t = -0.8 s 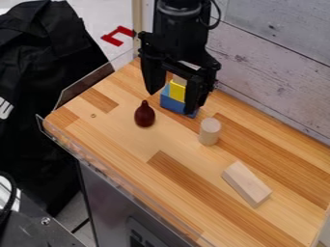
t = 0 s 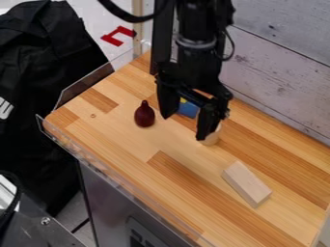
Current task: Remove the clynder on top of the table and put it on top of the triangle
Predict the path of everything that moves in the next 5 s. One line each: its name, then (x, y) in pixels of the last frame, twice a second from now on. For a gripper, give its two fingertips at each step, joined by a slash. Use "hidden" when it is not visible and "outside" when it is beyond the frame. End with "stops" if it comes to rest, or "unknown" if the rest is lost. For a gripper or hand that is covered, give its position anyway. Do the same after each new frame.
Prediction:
wooden cylinder: (209, 132) (209, 132) (209, 132) (209, 132) (211, 132) (212, 133) (209, 122) (198, 94) (187, 67) (177, 45) (177, 56)
black robot gripper: (166, 118)/(201, 139) (179, 120)/(213, 142) (186, 126)/(219, 147) (190, 130)/(223, 150) (193, 132)/(223, 149) (196, 135)/(222, 148) (195, 126)/(217, 136) (184, 99)/(206, 107) (172, 71)/(195, 79) (162, 50)/(186, 56) (162, 60)/(185, 66)

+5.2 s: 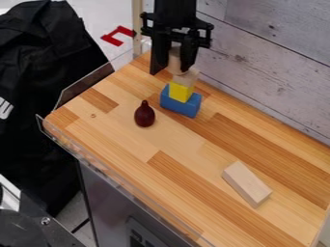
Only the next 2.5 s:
wooden cylinder: (178, 60) (182, 62) stops
black robot gripper: (163, 65)/(185, 71) (167, 65)/(189, 72) (168, 67)/(190, 74) (165, 67)/(199, 75) (164, 57)/(203, 67) (166, 84)/(207, 100)

